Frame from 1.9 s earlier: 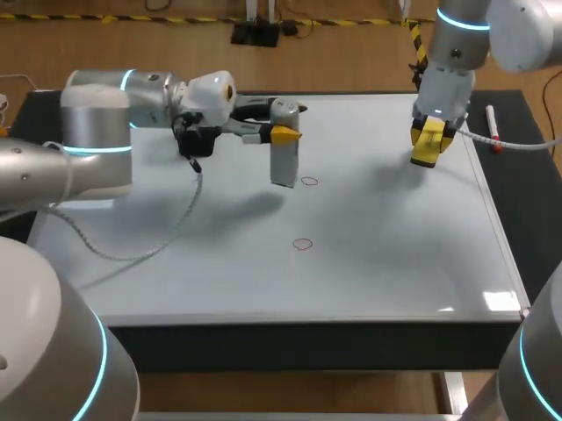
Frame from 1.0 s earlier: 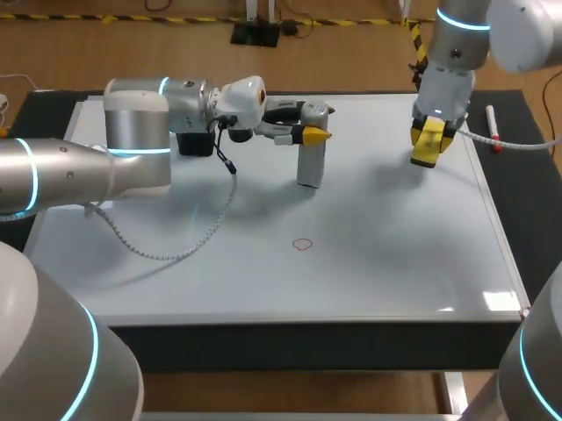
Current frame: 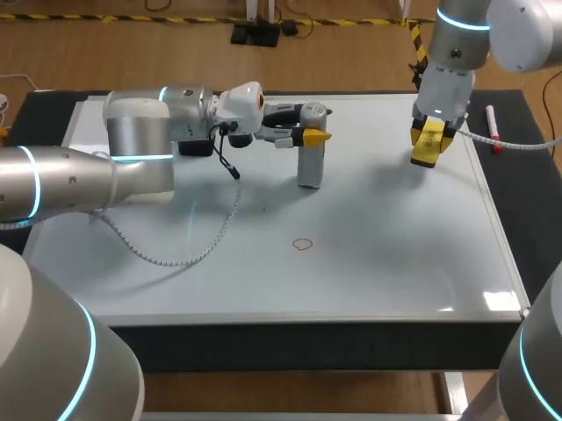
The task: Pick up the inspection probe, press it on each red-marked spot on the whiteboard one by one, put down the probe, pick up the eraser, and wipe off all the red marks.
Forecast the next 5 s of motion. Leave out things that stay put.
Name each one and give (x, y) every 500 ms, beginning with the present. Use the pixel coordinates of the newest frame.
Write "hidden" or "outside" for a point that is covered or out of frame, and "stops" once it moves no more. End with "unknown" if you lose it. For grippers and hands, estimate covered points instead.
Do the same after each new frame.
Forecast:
grey inspection probe: (312, 146) (312, 146) (309, 141) (273, 124) (213, 121) (156, 127) (133, 134) stops
yellow whiteboard eraser: (429, 142) (429, 142) (429, 142) (429, 142) (429, 142) (429, 142) (424, 144) (393, 151) (339, 162) (305, 172) (293, 176)
robot's left gripper: (324, 121) (324, 122) (321, 116) (285, 96) (215, 92) (157, 100) (133, 107) stops
robot's right gripper: (430, 144) (430, 144) (430, 144) (430, 144) (430, 144) (430, 144) (430, 144) (395, 152) (337, 162) (300, 172) (293, 176)

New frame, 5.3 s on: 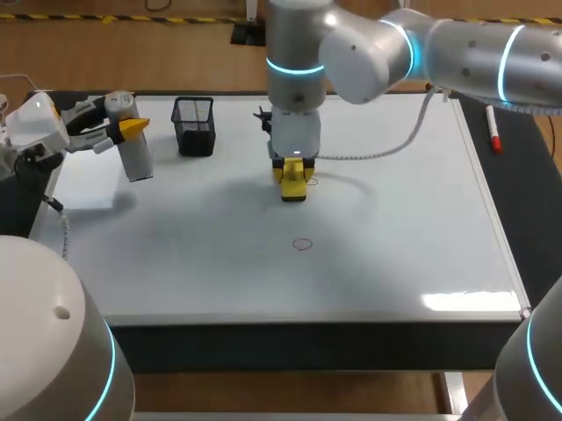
yellow whiteboard eraser: (293, 179) (310, 177) (326, 175) (322, 169) (319, 163) (303, 170) (300, 178) (308, 180) (323, 177) (338, 174) (367, 161)
robot's right gripper: (294, 178) (309, 176) (326, 174) (339, 157) (326, 158) (302, 169) (299, 179) (308, 179) (324, 177) (338, 173) (366, 152)

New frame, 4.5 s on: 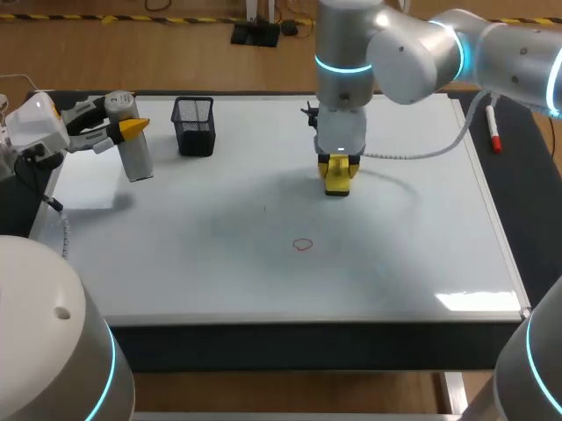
grey inspection probe: (130, 136) (130, 136) (130, 136) (130, 136) (131, 137) (167, 154) (216, 181) (261, 197) (288, 202) (301, 205) (304, 206)
yellow whiteboard eraser: (338, 174) (367, 161) (396, 149) (408, 142) stops
robot's left gripper: (133, 107) (133, 107) (133, 108) (133, 107) (133, 107) (171, 123) (225, 153) (271, 170) (299, 175) (314, 179) (316, 181)
robot's right gripper: (338, 173) (366, 152) (402, 147) (409, 143) stops

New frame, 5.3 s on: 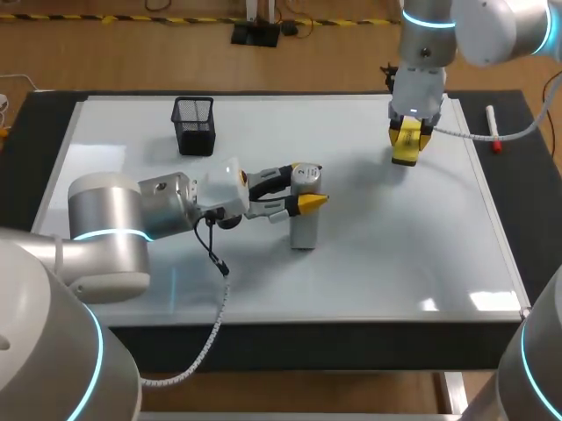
grey inspection probe: (305, 207) (304, 205) (293, 194) (245, 172) (198, 168) (151, 165) (133, 163) stops
yellow whiteboard eraser: (408, 141) (408, 141) (408, 141) (408, 141) (408, 141) (408, 141) (389, 150) (356, 164) (317, 198) (283, 225) (283, 237)
robot's left gripper: (316, 182) (317, 182) (309, 166) (250, 142) (182, 129) (137, 133) stops
robot's right gripper: (409, 143) (409, 143) (409, 143) (409, 143) (409, 143) (409, 143) (407, 143) (357, 166) (316, 197) (284, 225) (282, 236)

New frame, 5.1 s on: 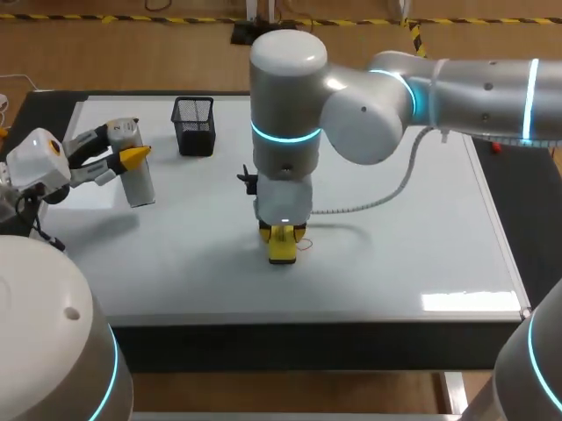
yellow whiteboard eraser: (283, 239) (289, 242) (300, 241) (317, 240) (333, 229) (347, 212) (350, 209) (348, 189) (346, 164) (345, 143) (347, 142)
robot's right gripper: (283, 238) (289, 241) (300, 241) (319, 239) (331, 231) (349, 208) (350, 208) (347, 193) (344, 164) (347, 140) (349, 139)

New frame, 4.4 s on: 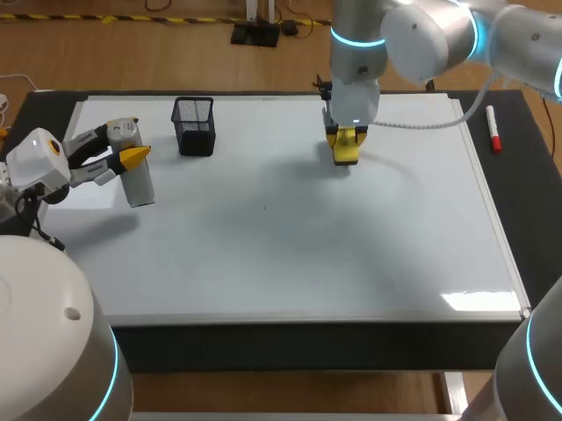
grey inspection probe: (133, 163) (133, 163) (133, 163) (133, 163) (133, 163) (133, 163) (133, 163) (133, 161) (136, 144) (152, 101) (166, 86)
robot's left gripper: (134, 134) (134, 134) (134, 134) (134, 134) (134, 134) (134, 134) (134, 134) (134, 134) (136, 115) (155, 66) (169, 36)
robot's right gripper: (346, 143) (349, 139) (349, 138) (348, 135) (357, 125) (365, 107) (371, 80) stops

